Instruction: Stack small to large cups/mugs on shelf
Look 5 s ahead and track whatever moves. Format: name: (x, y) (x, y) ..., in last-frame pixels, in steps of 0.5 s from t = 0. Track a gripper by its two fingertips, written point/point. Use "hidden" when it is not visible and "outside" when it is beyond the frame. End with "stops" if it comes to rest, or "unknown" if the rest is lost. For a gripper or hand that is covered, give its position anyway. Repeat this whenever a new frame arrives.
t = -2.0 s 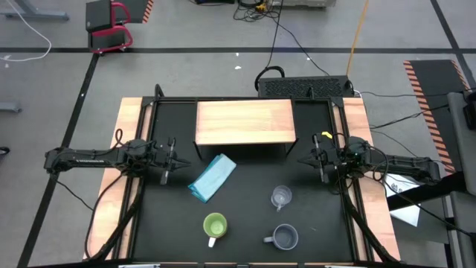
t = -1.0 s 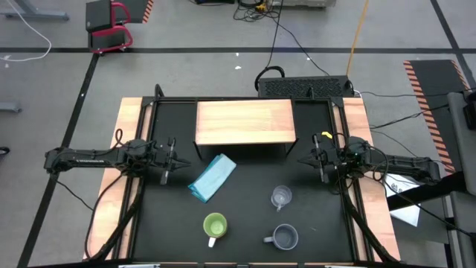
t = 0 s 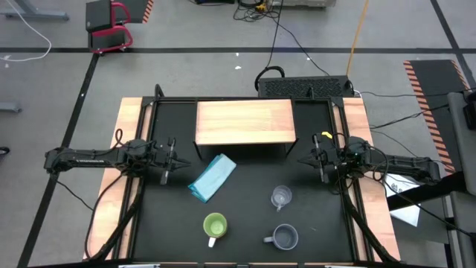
left gripper: (190, 165)/(190, 163) (190, 165)/(190, 163) (190, 165)/(190, 163) (190, 165)/(190, 163) (190, 165)/(190, 163) (190, 165)/(190, 163) (190, 165)/(190, 163) (190, 165)/(190, 163) (190, 164)/(190, 162) (187, 159)/(187, 157) (183, 157)/(183, 155)

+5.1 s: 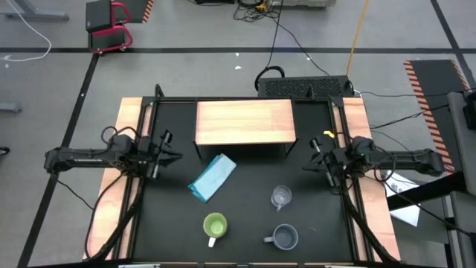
right gripper: (302, 167)/(302, 169) (303, 173)/(303, 175) (286, 179)/(287, 181) (289, 182)/(290, 183) (292, 191)/(293, 194) (285, 190)/(288, 196) (279, 190)/(285, 197) stops

